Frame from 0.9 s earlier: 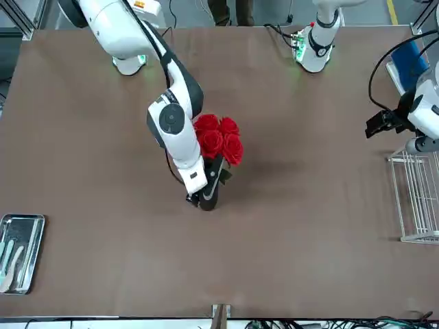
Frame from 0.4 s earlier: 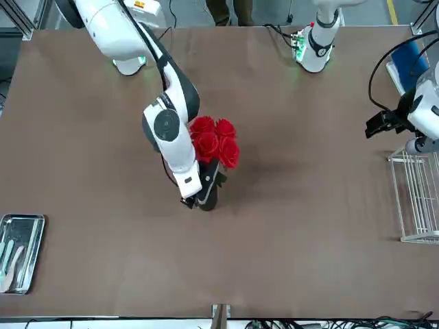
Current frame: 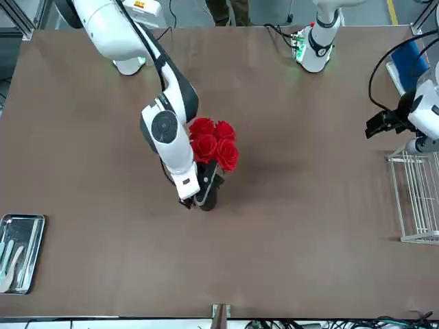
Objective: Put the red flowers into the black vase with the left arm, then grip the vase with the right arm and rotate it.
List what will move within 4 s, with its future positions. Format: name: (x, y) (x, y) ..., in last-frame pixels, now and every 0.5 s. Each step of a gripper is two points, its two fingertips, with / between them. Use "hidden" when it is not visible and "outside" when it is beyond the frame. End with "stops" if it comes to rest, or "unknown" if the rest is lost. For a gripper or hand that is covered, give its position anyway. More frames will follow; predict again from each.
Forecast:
red flowers: (213, 147) (214, 148) (213, 151) (211, 153) stops
left gripper: (215, 187)/(189, 208) (213, 187)/(189, 207) (209, 188)/(185, 207) (196, 189)/(173, 212) (178, 187)/(156, 213) (140, 169)/(115, 197) (94, 155)/(64, 169) (52, 134)/(22, 139) (42, 130)/(12, 129)

